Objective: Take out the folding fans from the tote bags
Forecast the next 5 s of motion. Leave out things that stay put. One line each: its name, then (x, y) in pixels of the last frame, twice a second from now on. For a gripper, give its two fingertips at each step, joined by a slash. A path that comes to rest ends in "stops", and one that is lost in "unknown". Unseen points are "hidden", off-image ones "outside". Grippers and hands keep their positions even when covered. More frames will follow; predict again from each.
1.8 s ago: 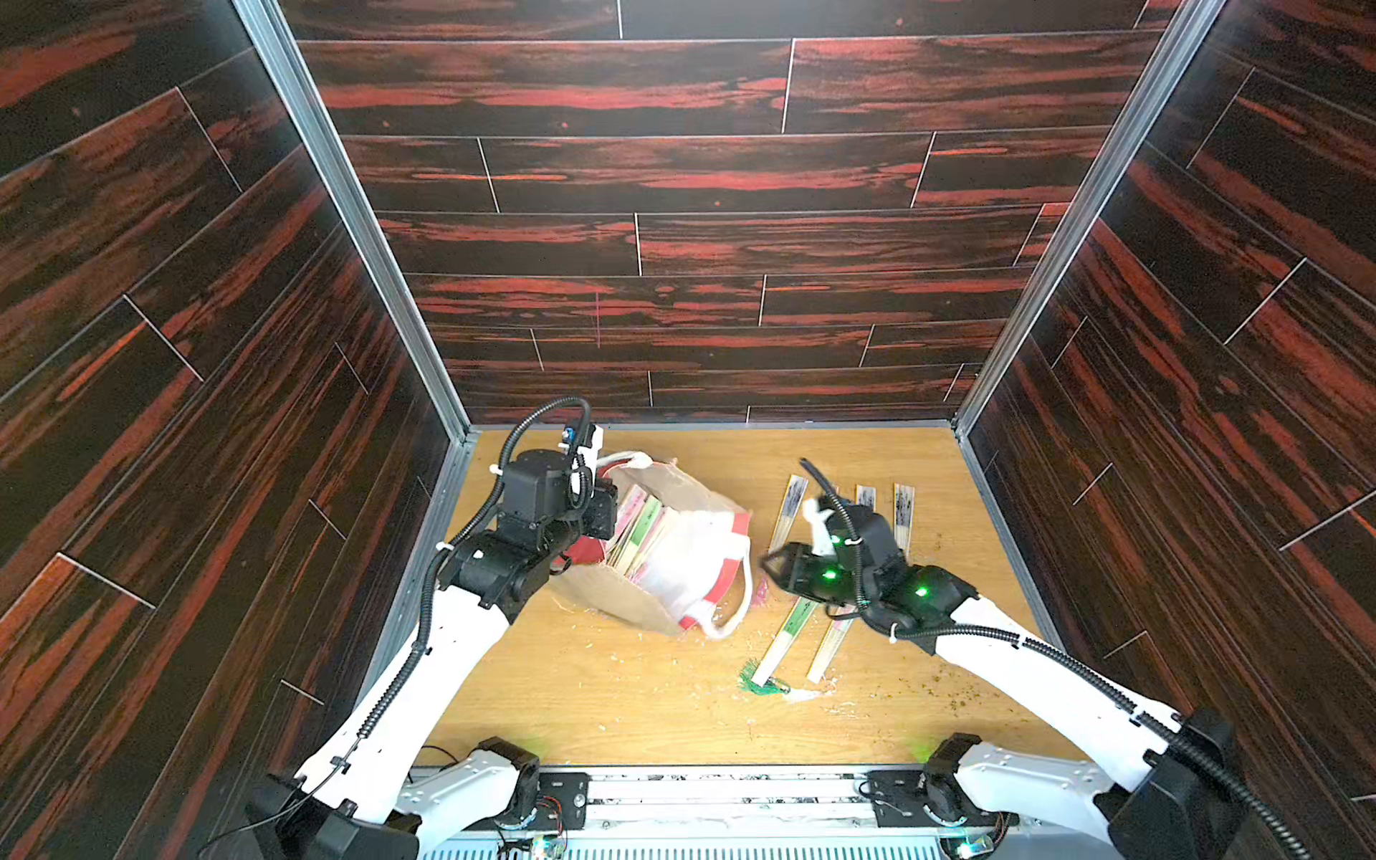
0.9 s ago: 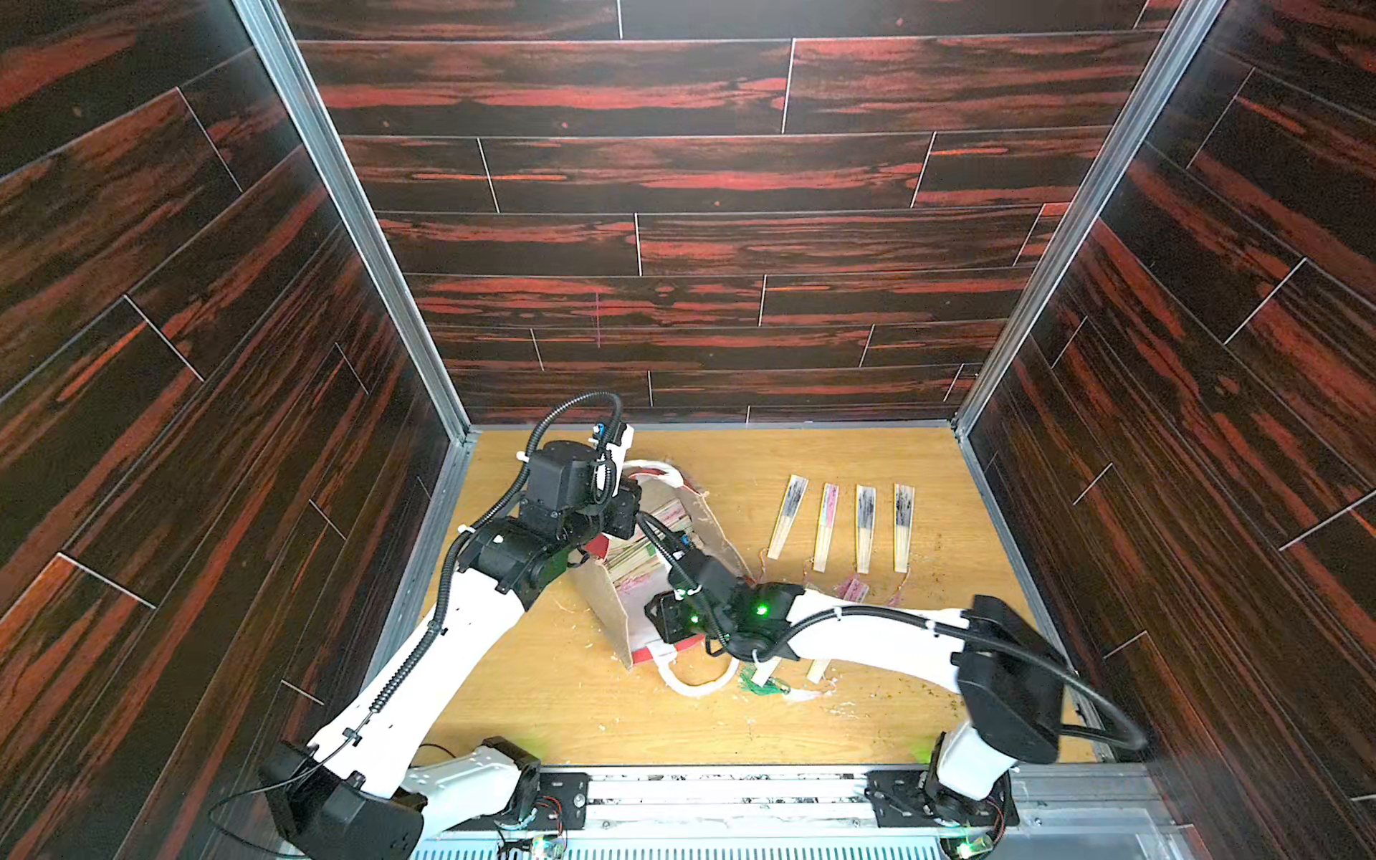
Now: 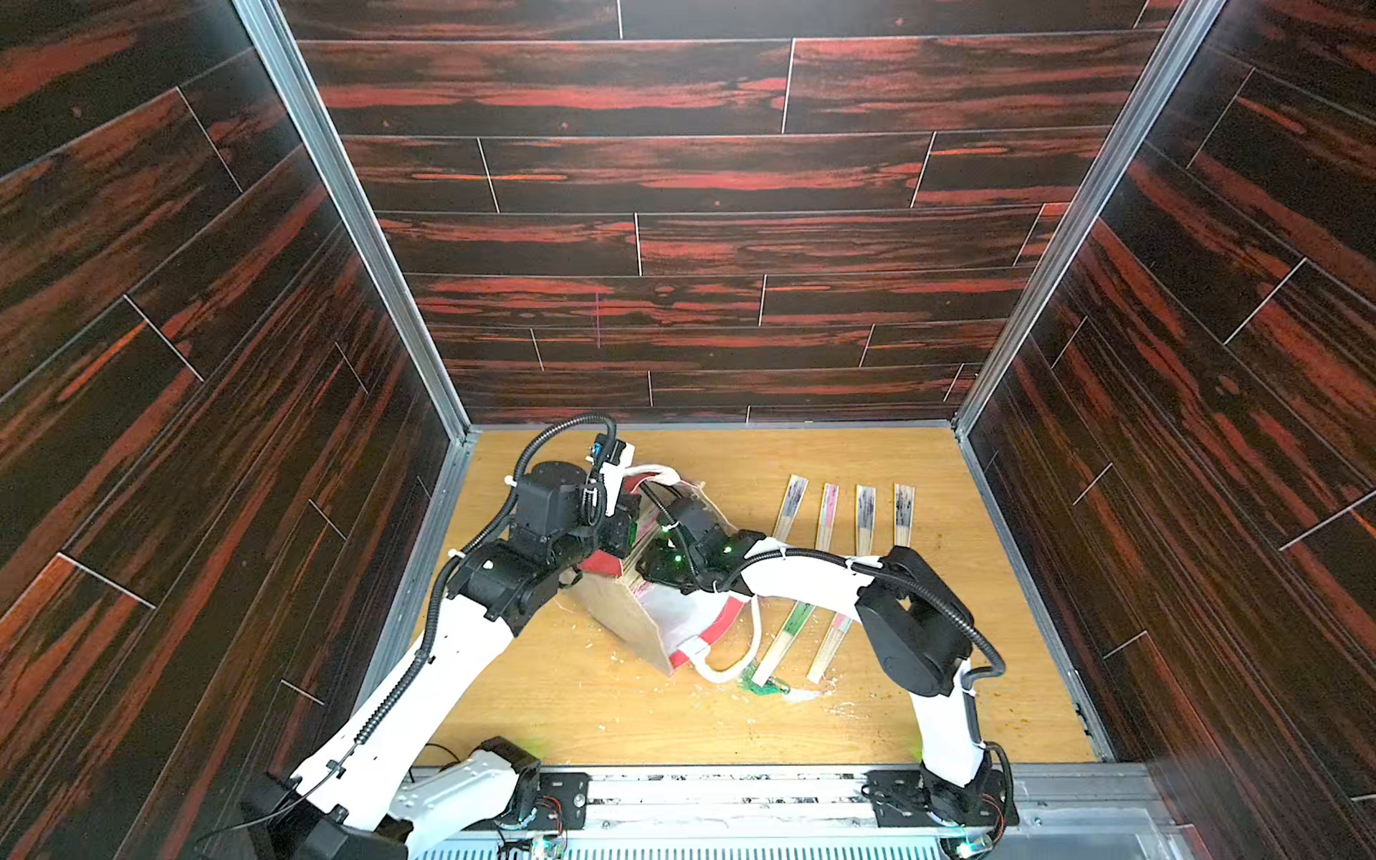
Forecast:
red and white burlap tote bag: (651, 572) (650, 557) (648, 554) (646, 556) (654, 557) (654, 555) (653, 553) (641, 553) (600, 570) (601, 595) (609, 586)
pink folding fan: hidden hidden hidden hidden (655, 538) (670, 512) (700, 468) (754, 437) (747, 512) (729, 514) (734, 509)
grey patterned folding fan: hidden hidden hidden hidden (633, 559) (643, 555) (639, 550) (628, 546) hidden (593, 570) (603, 557)
green folding fan: hidden hidden hidden hidden hidden (662, 559) (655, 554) (641, 548) hidden (600, 583) (607, 570)
robot's left gripper: (639, 500)/(642, 500) (645, 505)/(647, 506) (648, 511)/(650, 512) (618, 519)/(620, 520) (608, 522)/(610, 523) (606, 517)/(609, 518) (599, 512)/(602, 513) (574, 508)/(577, 509) (541, 502)/(544, 503) (541, 503)/(544, 504) (560, 505)/(563, 505)
robot's right gripper: (637, 566)/(655, 571) (622, 556)/(651, 565) (626, 570)/(643, 574) (657, 575)/(657, 575) (666, 544)/(666, 544) (682, 519)/(683, 519) (695, 460)/(696, 460) (768, 449)/(769, 450) (753, 526)/(754, 526) (733, 511)/(734, 512) (743, 508)/(744, 509)

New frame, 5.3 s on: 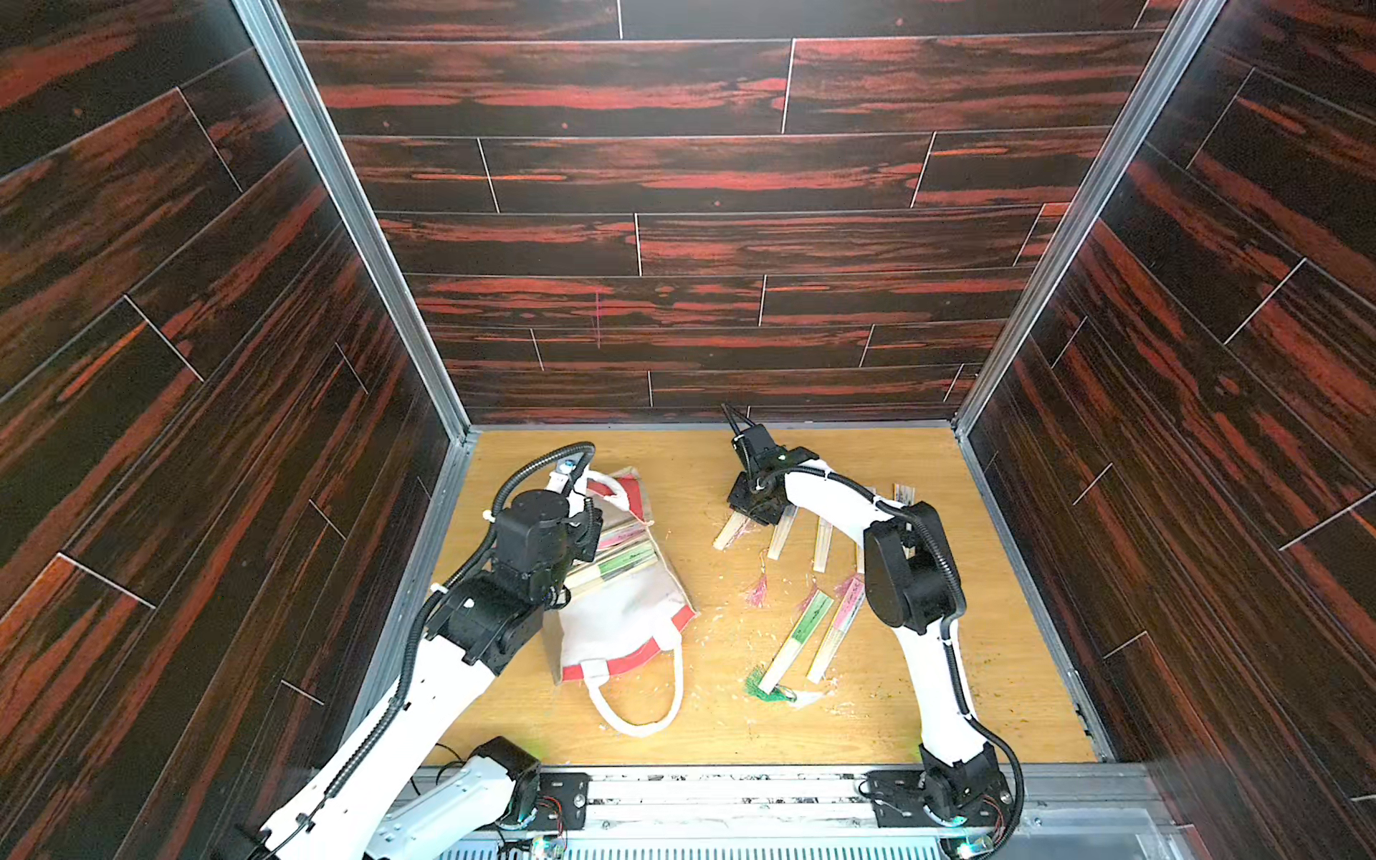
red and white burlap tote bag: (615, 578) (621, 568) (623, 568) (625, 565) (627, 562) (629, 560) (630, 556) (632, 552) (635, 545) stops
robot's right gripper: (739, 506)/(754, 514) (751, 497)/(770, 507) (684, 559)/(700, 553) (627, 624)/(640, 614) (612, 635)/(623, 628) (618, 589)/(629, 589) (601, 561)/(614, 565) (608, 572)/(622, 577) (602, 558)/(614, 564) (599, 555)/(601, 556) (603, 548)/(605, 549)

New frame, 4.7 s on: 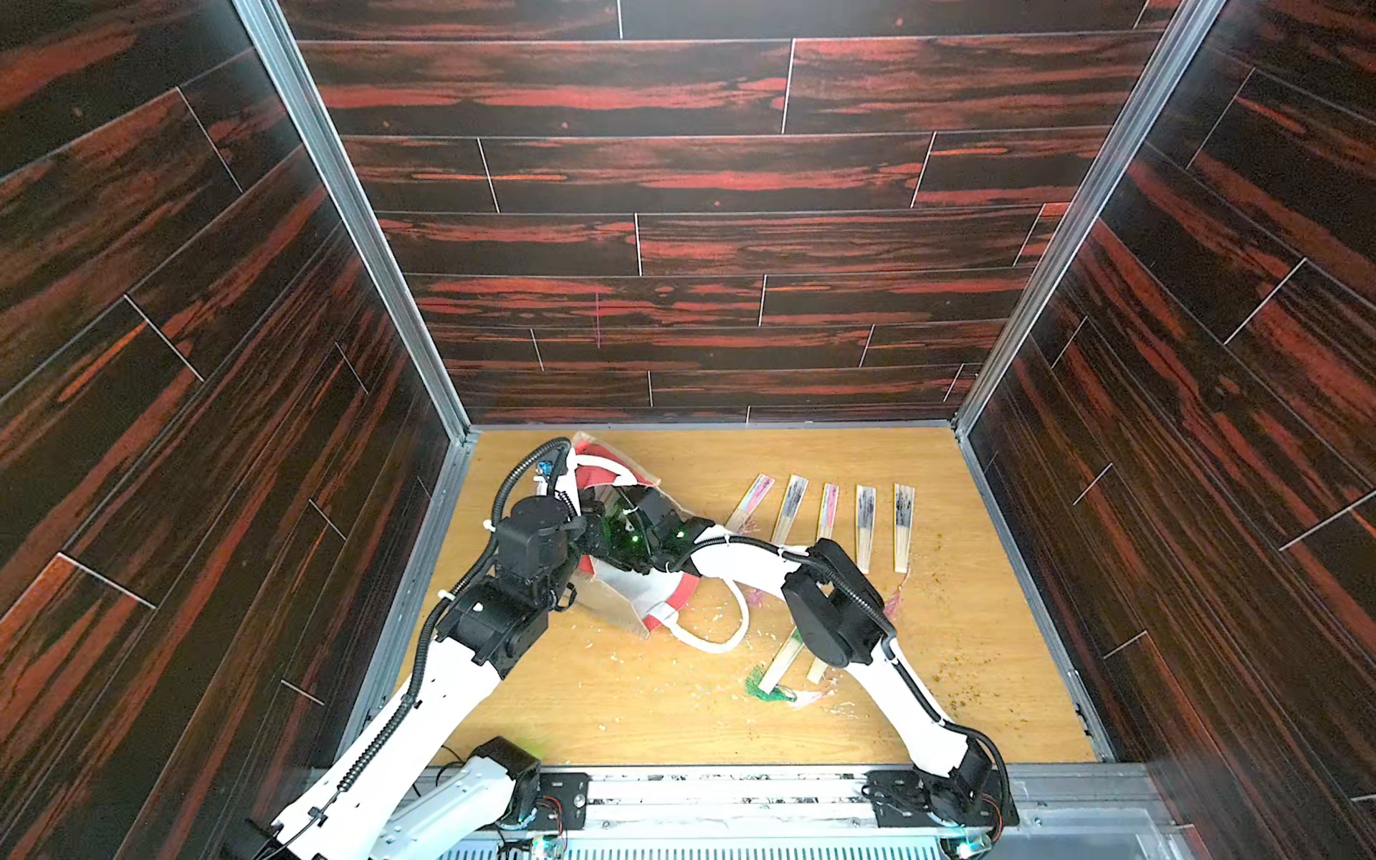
red and white burlap tote bag: (636, 537) (629, 539) (626, 545) (623, 551) (620, 554) (616, 554) (613, 561) stops
grey patterned folding fan: hidden (608, 540) (619, 539) (631, 538) (662, 543) (712, 560) (736, 587) (756, 611) stops
robot's left gripper: (590, 490)/(593, 490) (572, 486)/(575, 486) (563, 485)/(566, 485) stops
robot's right gripper: (598, 552)/(600, 553) (611, 544)/(613, 545) (620, 545)/(623, 545) (626, 550)/(629, 549) (661, 570)/(663, 569) (719, 574)/(721, 573) (758, 609)/(761, 610) (751, 627)/(753, 628) (751, 626)/(756, 630) (759, 622)/(771, 630) (713, 582)/(730, 581)

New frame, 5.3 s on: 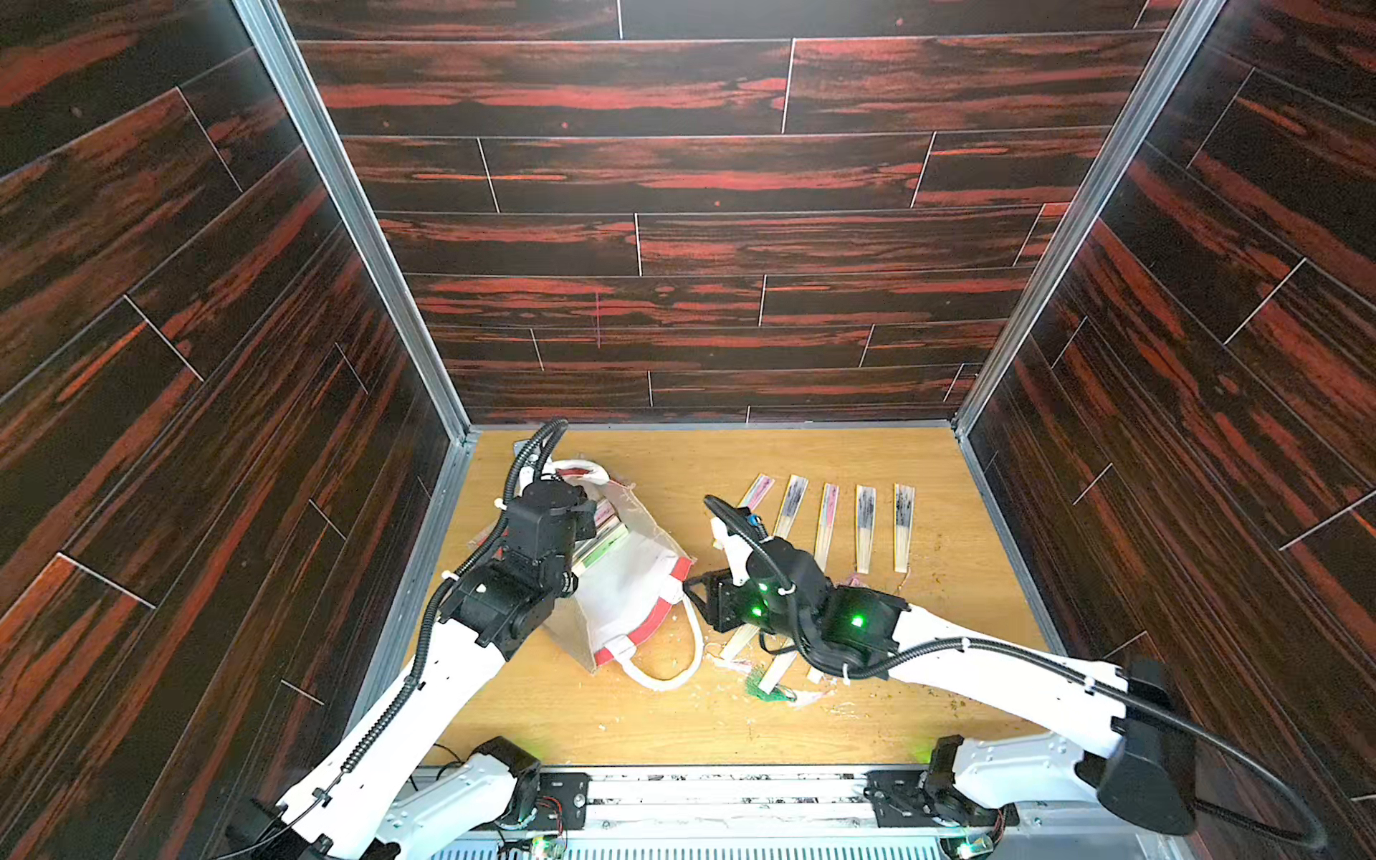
red and white burlap tote bag: (611, 568) (611, 569) (611, 570) (613, 563) (616, 545) (622, 531) (632, 518) (635, 516) (638, 530) (640, 542) (636, 541)
green folding fan: (591, 548) (593, 552) (593, 555) (593, 555) hidden hidden hidden hidden hidden hidden (631, 537)
robot's left gripper: (555, 484)/(558, 483) (557, 484)/(560, 484) (563, 484)/(566, 484) (568, 481)/(570, 480) (559, 471)/(562, 471) (569, 472)/(572, 472) (592, 477)/(594, 477) (594, 499)/(596, 500) (590, 534)/(592, 534) (595, 568)/(597, 569) (585, 565)/(588, 566)
robot's right gripper: (682, 587)/(700, 581) (631, 602)/(648, 593) (602, 616)/(619, 608) (593, 610)/(609, 605) (580, 582)/(599, 579) (587, 560)/(610, 559) (597, 544)/(622, 546) (605, 541)/(629, 543) (615, 540)/(641, 541) (632, 540)/(647, 538) (637, 538)/(648, 535)

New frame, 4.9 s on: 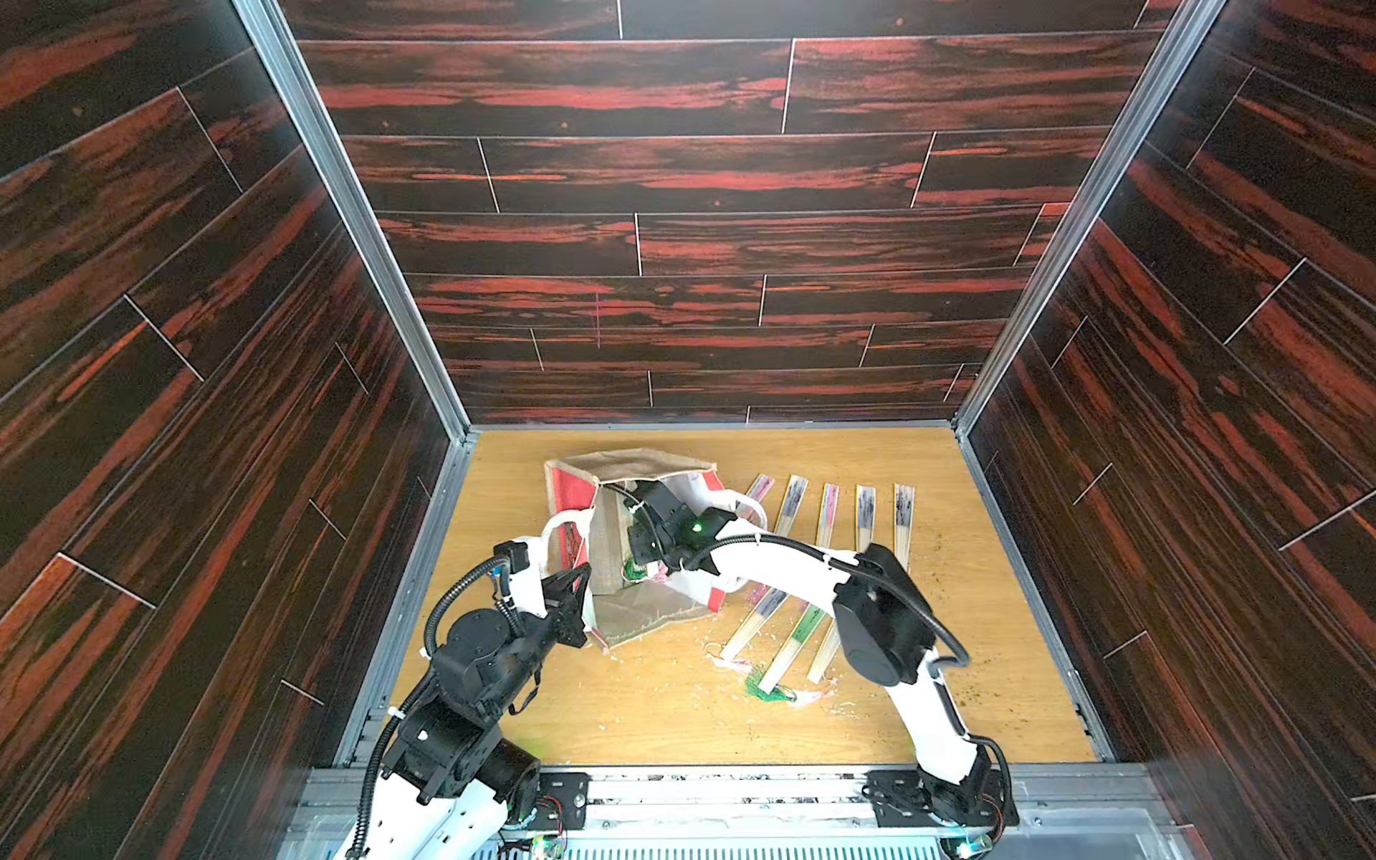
red and white burlap tote bag: (639, 542) (619, 535) (617, 535) (614, 536) (613, 537) (611, 537) (609, 539) (606, 542) (612, 540) (639, 542) (664, 544)
green folding fan: (632, 537) (621, 531) (615, 527) (610, 524) (608, 521) (607, 519) (605, 516) (604, 534) (608, 545) (627, 544) (649, 542)
robot's left gripper: (587, 567)/(590, 567) (571, 559)/(573, 559) (575, 554)/(578, 555) (574, 556)/(577, 556) (574, 558)/(577, 558) (574, 558)/(576, 558) (573, 559)/(576, 559) (573, 557)/(576, 557) (576, 558)/(579, 558) (601, 507)/(604, 508) (619, 482)/(621, 484)
robot's right gripper: (639, 536)/(649, 533) (623, 559)/(633, 553) (609, 563)/(619, 556) (608, 552)/(617, 545) (607, 552)/(620, 543) (609, 550)/(620, 542) (606, 551)/(620, 542) (606, 549)/(617, 542) (607, 552)/(620, 543) (623, 556)/(641, 548) (660, 567)/(681, 563)

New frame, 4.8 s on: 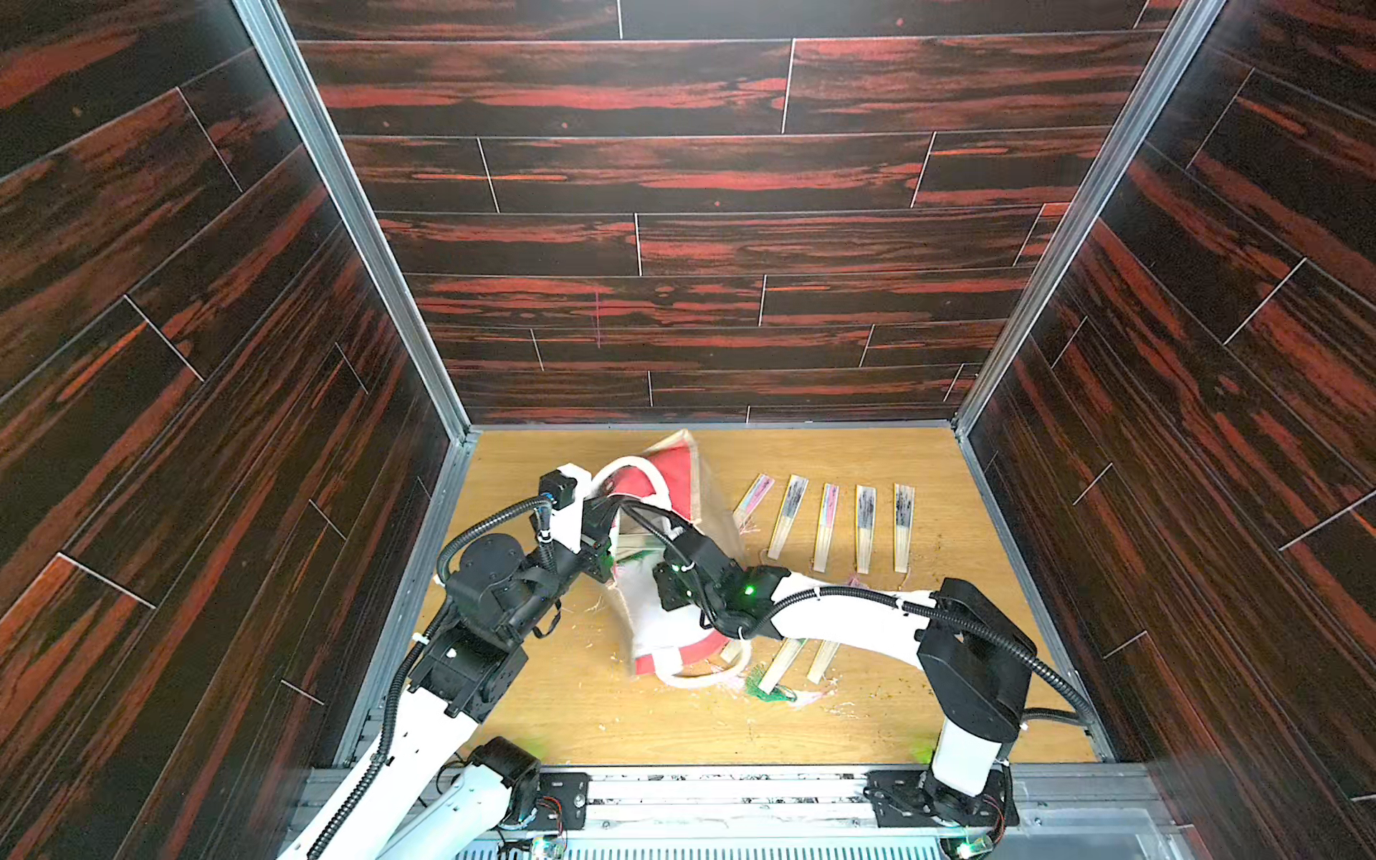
red and white burlap tote bag: (662, 555) (667, 529) (669, 514) (665, 511) (656, 514) (664, 516) (673, 514) (656, 522) (589, 540) (600, 540) (597, 557)
green folding fan: (645, 550) (654, 530) (655, 522) (651, 522) hidden hidden (658, 533) (656, 535) (643, 533) (712, 499) (737, 532)
robot's left gripper: (618, 491)/(621, 493) (614, 479)/(617, 480) (606, 490)/(608, 492) (614, 510)/(616, 512) (615, 545)/(617, 547) (605, 535)/(607, 537) (573, 484)/(576, 485) (567, 472)/(570, 472) (547, 474)/(550, 474) (528, 480)/(531, 480) (538, 487)/(542, 487)
robot's right gripper: (654, 572)/(674, 567) (657, 545)/(679, 546) (648, 520)/(666, 529) (642, 508)/(656, 518) (641, 501)/(650, 507) (657, 510)/(660, 511) (663, 520)/(666, 520) (647, 529)/(650, 528) (634, 526)/(637, 524) (705, 496)/(707, 495) (771, 503)/(774, 502)

